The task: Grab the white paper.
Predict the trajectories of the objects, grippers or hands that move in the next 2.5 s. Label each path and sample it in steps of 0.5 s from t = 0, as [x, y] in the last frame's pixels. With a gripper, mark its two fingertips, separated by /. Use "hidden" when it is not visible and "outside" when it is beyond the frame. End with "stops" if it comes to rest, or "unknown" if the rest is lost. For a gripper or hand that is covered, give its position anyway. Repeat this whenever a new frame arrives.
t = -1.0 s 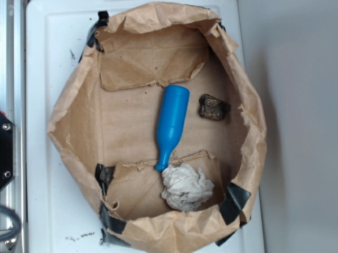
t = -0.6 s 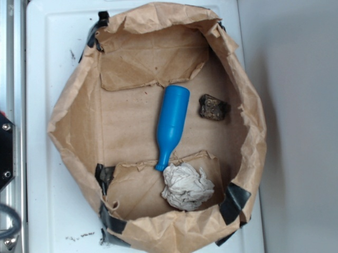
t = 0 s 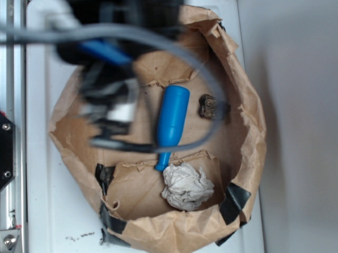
black robot gripper: [95, 74]/[138, 80] [169, 99]/[210, 120] [155, 134]/[198, 151] [157, 160]/[202, 173] [164, 173]/[208, 187] [168, 176]/[211, 187]

